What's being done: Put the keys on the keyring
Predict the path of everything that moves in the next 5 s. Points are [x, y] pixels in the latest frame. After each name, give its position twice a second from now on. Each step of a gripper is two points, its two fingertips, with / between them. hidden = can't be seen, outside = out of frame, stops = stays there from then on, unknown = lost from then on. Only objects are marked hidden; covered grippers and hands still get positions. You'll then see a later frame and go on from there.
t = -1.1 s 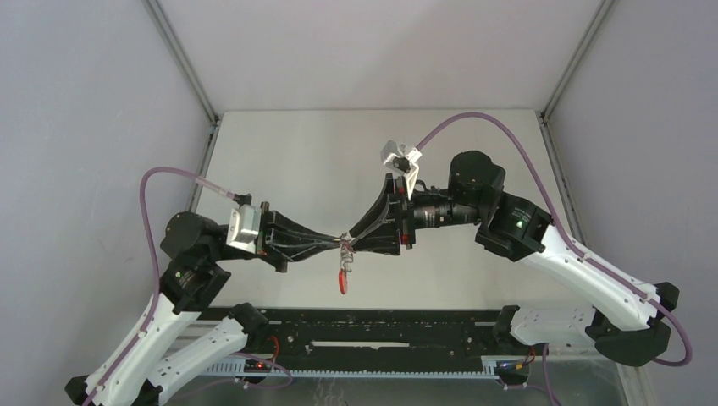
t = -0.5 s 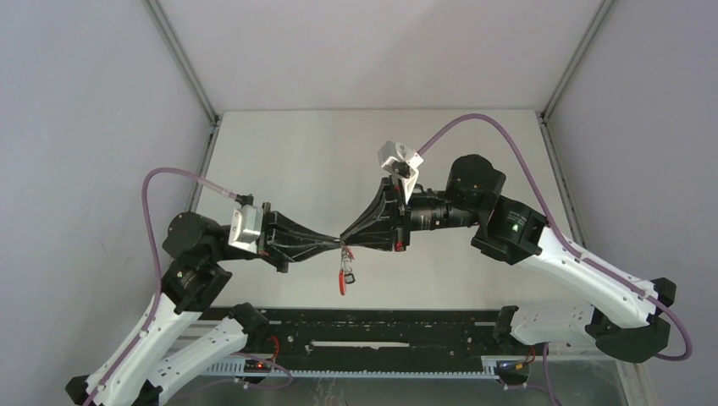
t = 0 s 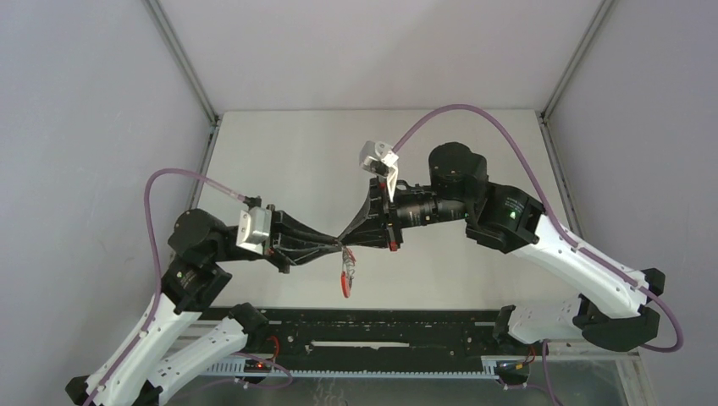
metal keyring with red handle: [347, 270] [356, 278] [356, 278] [355, 277] [352, 277] [351, 274] [345, 269] [349, 270] [340, 257] [341, 241] [339, 236]
small key with red tag: [351, 256] [356, 262] [356, 262] [355, 264] [352, 263] [352, 258] [351, 252] [354, 243] [347, 242] [343, 225] [341, 216]
robot's left gripper: [343, 241]/[343, 245] [344, 247]/[344, 258] [344, 254]/[344, 259] [342, 256]/[341, 264] [342, 257]/[342, 257] [342, 251]/[342, 251] [341, 248]/[341, 248] [341, 244]/[341, 244] [341, 231]/[341, 231] [336, 212]/[336, 212] [335, 211]/[335, 211]
robot's right gripper: [339, 239]/[339, 239] [346, 249]/[346, 249] [344, 252]/[344, 252] [343, 254]/[343, 254] [340, 254]/[340, 253] [363, 255]/[368, 239] [349, 260]/[351, 251] [354, 253]/[354, 253] [368, 247]/[378, 227] [339, 264]/[359, 231] [341, 238]/[341, 238]

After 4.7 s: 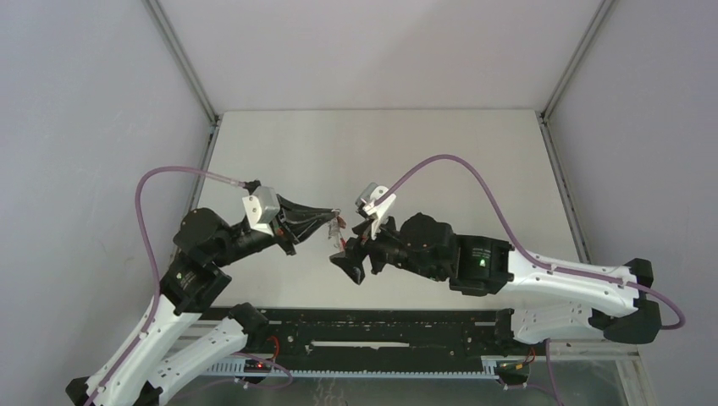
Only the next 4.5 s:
metal keyring with red handle: [338, 234] [340, 238] [350, 226] [359, 225] [368, 243] stops
small key with red tag: [341, 222] [341, 210] hidden hidden [373, 212] stops
robot's left gripper: [335, 211]/[335, 211] [324, 190]/[343, 223] [267, 168]/[300, 184] [248, 209]/[279, 221] [246, 218]/[277, 230] [245, 211]/[277, 219] [246, 208]/[277, 210] [244, 203]/[275, 203] [239, 196]/[270, 194] [239, 197]/[270, 194]
robot's right gripper: [332, 257]/[352, 230] [346, 236]/[346, 236] [358, 218]/[358, 218] [367, 219]/[367, 219] [370, 228]/[389, 234] [431, 176]/[459, 178] [494, 209]/[524, 219] [480, 208]/[509, 214] [481, 191]/[510, 196] [480, 192]/[509, 196]

